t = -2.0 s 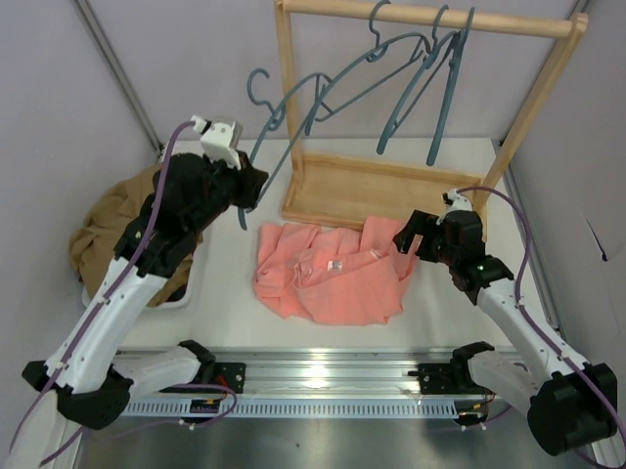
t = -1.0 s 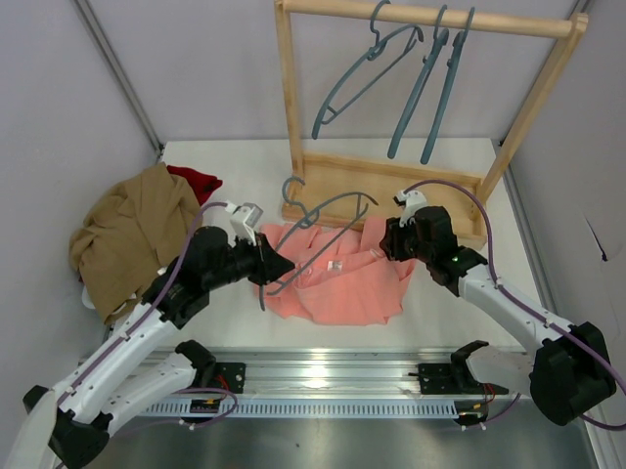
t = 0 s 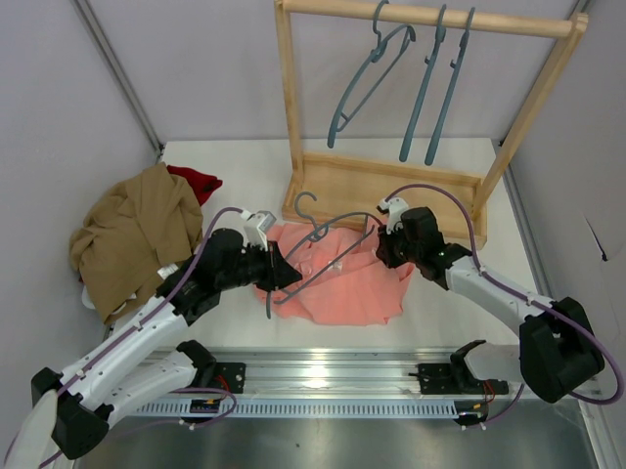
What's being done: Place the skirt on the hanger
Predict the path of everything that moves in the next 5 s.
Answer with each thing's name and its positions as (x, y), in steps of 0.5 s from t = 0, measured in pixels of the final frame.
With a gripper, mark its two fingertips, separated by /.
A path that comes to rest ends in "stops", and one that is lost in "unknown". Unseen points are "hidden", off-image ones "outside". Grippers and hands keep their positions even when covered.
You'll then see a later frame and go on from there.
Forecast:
robot's right gripper: (377, 253)/(378, 252) (374, 244)/(374, 244) (379, 238)/(379, 238) (378, 238)/(378, 238) (381, 239)/(381, 239) (377, 239)/(377, 239) (378, 237)/(378, 237) (371, 238)/(371, 238) (372, 238)/(372, 238) (379, 239)/(379, 239) (368, 242)/(368, 242)

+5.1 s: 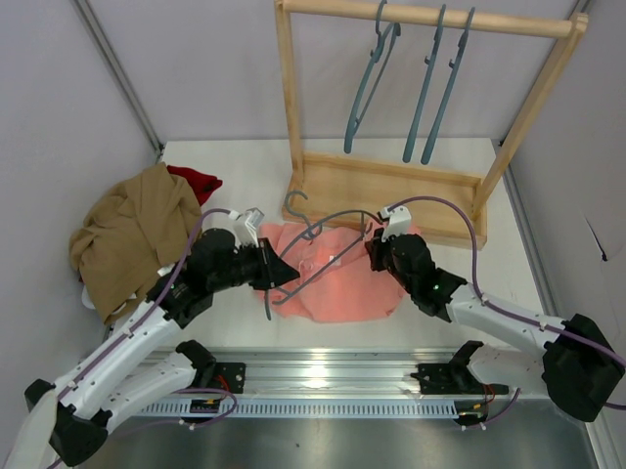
pink skirt: (337, 271) (337, 271) (338, 271) (339, 272) (340, 274) (342, 275) (348, 277) (354, 279) (362, 282) stops
blue-grey plastic hanger: (317, 251) (321, 253) (333, 256) (352, 268) (369, 274) (380, 270) (391, 270) (402, 266) (407, 264) stops
robot's left gripper: (296, 273)/(298, 273) (294, 276)/(296, 277) (306, 283)/(308, 285) (320, 287)/(321, 290) (338, 292)/(339, 295) (346, 289)/(348, 292) (359, 287)/(360, 289) (369, 283)/(370, 286) (377, 276)/(377, 279) stops
robot's right gripper: (367, 243)/(367, 243) (349, 260)/(367, 256) (367, 263)/(389, 264) (380, 248)/(397, 255) (390, 240)/(400, 251) (412, 247)/(431, 254) (415, 254)/(440, 243) (392, 238)/(422, 223) (408, 235)/(441, 220) (407, 237)/(433, 226) (411, 237)/(428, 232)

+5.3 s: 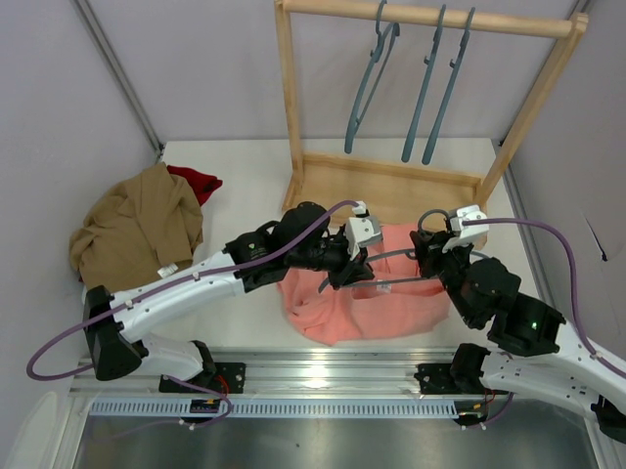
pink skirt: (363, 285) (363, 285) (363, 285) (365, 285) (363, 286) (355, 289) (346, 293) stops
blue-grey plastic hanger: (410, 261) (413, 260) (417, 258) (421, 262) (424, 267) (414, 272) (398, 277) (394, 282) (397, 285) stops
robot's left gripper: (373, 274)/(374, 277) (340, 243)/(361, 266) (297, 244)/(320, 248) (337, 260)/(359, 270) (354, 279)/(356, 281) (321, 286)/(321, 286) (291, 321)/(291, 321) (297, 295)/(312, 299) (340, 299)/(354, 307) (329, 291)/(348, 297) (318, 299)/(336, 302)
robot's right gripper: (415, 230)/(416, 230) (431, 231)/(434, 231) (447, 233)/(450, 234) (452, 237)/(455, 237) (449, 241)/(452, 242) (438, 246)/(440, 246) (415, 249)/(417, 250) (409, 254)/(412, 255) (416, 257)/(419, 258) (416, 263)/(419, 263) (411, 263)/(413, 264)

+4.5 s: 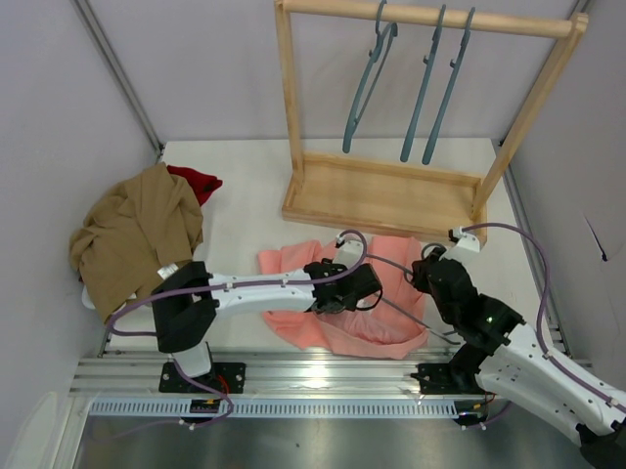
blue-grey plastic hanger: (399, 287) (394, 288) (389, 289) (386, 288) (381, 289) (379, 287) (377, 288) (379, 290) (376, 293) (373, 293) (371, 294)
robot's left gripper: (327, 291)/(346, 296) (319, 299)/(334, 302) (309, 273)/(309, 273) (309, 278)/(309, 278) (305, 285)/(305, 285) (304, 284)/(304, 284) (321, 279)/(321, 279) (311, 271)/(311, 271) (308, 262)/(308, 262) stops
robot's right gripper: (416, 263)/(418, 263) (410, 263)/(413, 264) (404, 262)/(407, 262) (400, 262)/(402, 262) (394, 264)/(396, 264) (391, 259)/(394, 260) (393, 259)/(395, 260) (399, 263)/(401, 264) (390, 268)/(392, 269) (388, 267)/(390, 268) (385, 267)/(387, 268)

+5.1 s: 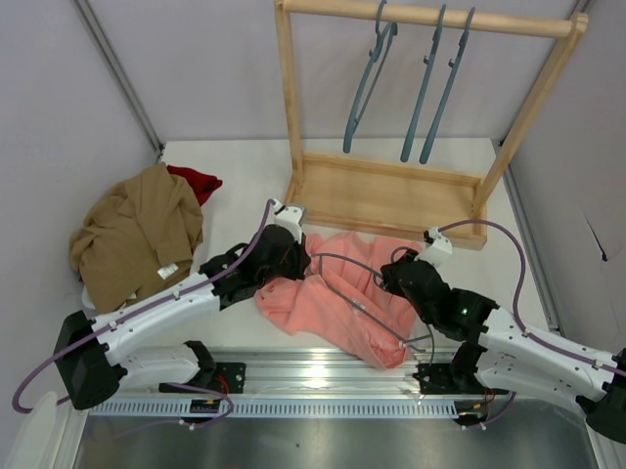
pink skirt: (342, 297) (342, 297) (343, 296) (346, 294) (349, 281) (353, 262) (340, 283) (338, 286) stops
blue-grey plastic hanger: (370, 294) (372, 291) (372, 287) (378, 274) (372, 243) (359, 204) (347, 205) (344, 214) stops
robot's left gripper: (308, 259)/(308, 259) (306, 262)/(306, 262) (312, 270)/(312, 270) (319, 274)/(320, 275) (282, 242)/(307, 255) (258, 177)/(288, 209) (324, 184)/(339, 221) (316, 216)/(323, 238) (297, 202)/(308, 239) (311, 220)/(314, 238) (315, 236)/(316, 239)
robot's right gripper: (384, 267)/(386, 268) (387, 263)/(389, 264) (387, 259)/(389, 260) (394, 243)/(396, 244) (384, 213)/(386, 213) (368, 176)/(371, 174) (341, 182)/(343, 179) (332, 192)/(334, 190) (342, 197)/(342, 195) (345, 201)/(346, 199) (345, 195)/(346, 193)

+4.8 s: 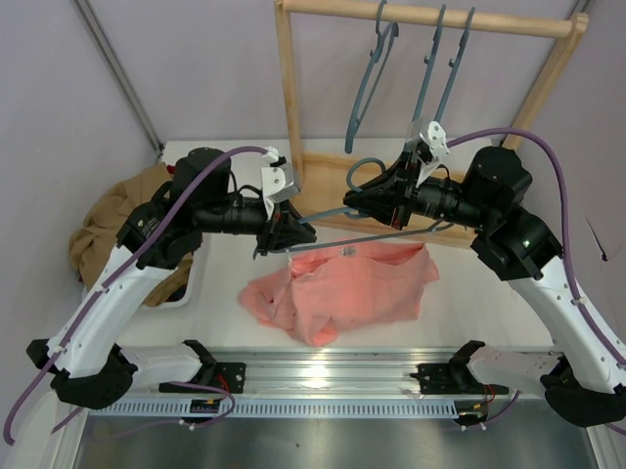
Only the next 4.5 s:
pink skirt: (339, 290) (339, 289) (332, 286) (312, 257) (295, 216) (302, 202) (312, 185) (324, 159) stops
blue-grey plastic hanger: (349, 218) (337, 213) (301, 214) (275, 185) (275, 134) (289, 103) (302, 79) (317, 53) (316, 50) (308, 53)
robot's left gripper: (315, 234)/(316, 237) (305, 233)/(307, 236) (279, 244)/(281, 246) (248, 218)/(251, 220) (257, 156)/(260, 157) (272, 127)/(275, 128) (289, 105)/(292, 106) (305, 80)/(309, 81) (307, 74)/(310, 75) (295, 81)/(298, 82)
robot's right gripper: (345, 197)/(346, 194) (342, 189)/(358, 168) (379, 185)/(412, 174) (440, 184)/(480, 197) (473, 170)/(513, 192) (483, 162)/(522, 183) (475, 157)/(513, 176) (465, 168)/(501, 186) stops

